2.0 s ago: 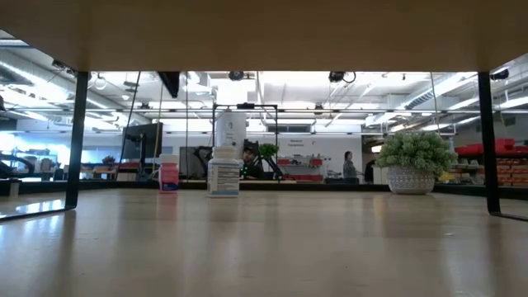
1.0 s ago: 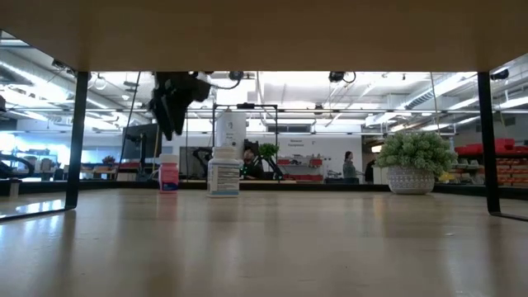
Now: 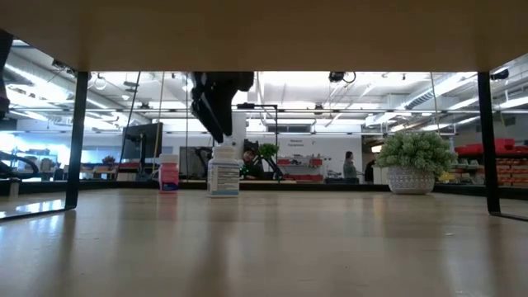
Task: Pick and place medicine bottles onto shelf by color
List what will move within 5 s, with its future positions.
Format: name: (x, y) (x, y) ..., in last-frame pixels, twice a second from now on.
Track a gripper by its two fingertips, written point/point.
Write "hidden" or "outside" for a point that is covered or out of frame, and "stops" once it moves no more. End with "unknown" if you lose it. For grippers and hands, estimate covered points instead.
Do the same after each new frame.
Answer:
white medicine bottle: (224, 172) (222, 172) (221, 171) (222, 138) (225, 84) hidden hidden hidden hidden hidden hidden
left gripper: (220, 143)/(229, 136) (218, 148)/(226, 143) (215, 152)/(224, 151) outside outside outside outside outside outside outside outside

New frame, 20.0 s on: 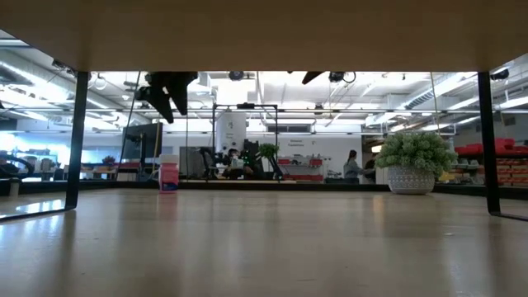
pink medicine bottle: (169, 174) (169, 174) (169, 174) (169, 174) (170, 174) (171, 173) (173, 171) (168, 146) (163, 101) hidden hidden
left gripper: (171, 123)/(184, 115) (158, 143)/(172, 136) (162, 155)/(180, 148) (162, 163)/(182, 158) (164, 164)/(183, 160) (163, 167)/(180, 167) (163, 164)/(177, 165) (157, 138)/(170, 138) (153, 97)/(165, 92) outside outside

